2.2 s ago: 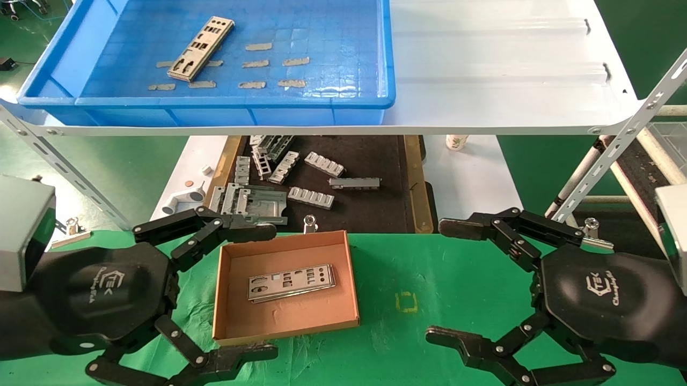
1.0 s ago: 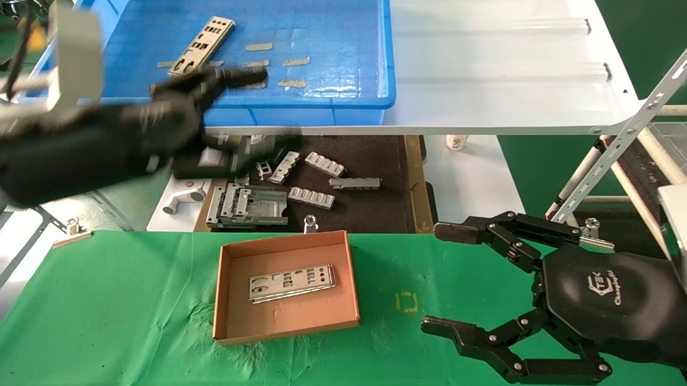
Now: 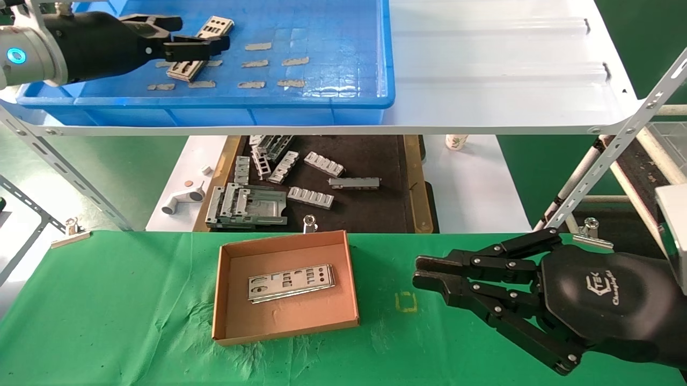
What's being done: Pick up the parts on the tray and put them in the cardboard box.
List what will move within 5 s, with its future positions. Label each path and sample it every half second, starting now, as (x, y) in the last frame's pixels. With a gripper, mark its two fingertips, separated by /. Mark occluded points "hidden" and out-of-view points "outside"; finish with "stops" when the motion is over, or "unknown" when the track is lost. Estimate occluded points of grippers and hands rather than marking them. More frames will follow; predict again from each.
perforated metal plate: (201, 47) (201, 47) (201, 47) (201, 47) (201, 47) (201, 47) (200, 47) (199, 37) (209, 13) (260, 56) (277, 175)
left gripper: (181, 23)/(229, 43) (180, 24)/(223, 41) (179, 26)/(217, 40) (178, 29)/(214, 39) (178, 32)/(220, 43) (180, 36)/(221, 46) (186, 37)/(218, 46) (192, 27)/(217, 35) (205, 3)/(227, 18) (252, 40)/(262, 75) (281, 156)/(277, 197)

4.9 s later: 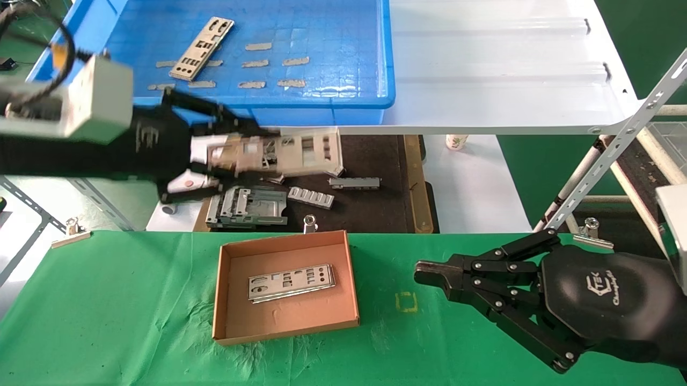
perforated metal plate: (276, 153) (282, 264) (288, 282) (286, 278) stops
left gripper: (279, 133)/(274, 176) (290, 248)/(291, 281) (293, 268)/(296, 297) (292, 264)/(295, 292) (290, 262)/(295, 288) (287, 259)/(294, 284) (284, 251)/(293, 287) (288, 235)/(299, 282) (298, 219)/(310, 275) (299, 216)/(311, 280) (292, 213)/(306, 286)
right gripper: (415, 267)/(414, 276) (415, 267)/(414, 276) (415, 267)/(414, 276) (415, 267)/(414, 276) (415, 267)/(414, 276) (415, 267)/(414, 276) (415, 267)/(414, 276) (415, 267)/(414, 276) (415, 266)/(414, 276) (420, 255)/(415, 291) (428, 239)/(418, 313)

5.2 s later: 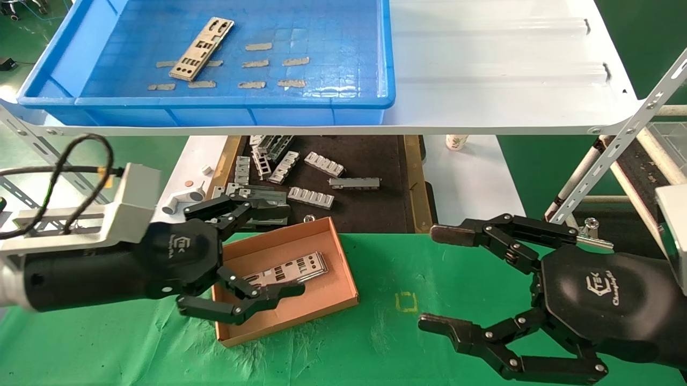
left gripper: (290, 211)/(304, 288) (282, 220)/(290, 317) (274, 236)/(274, 362) (275, 234)/(275, 357) (276, 233)/(277, 353) stops
right gripper: (432, 233)/(419, 322) (439, 226)/(426, 333) stops

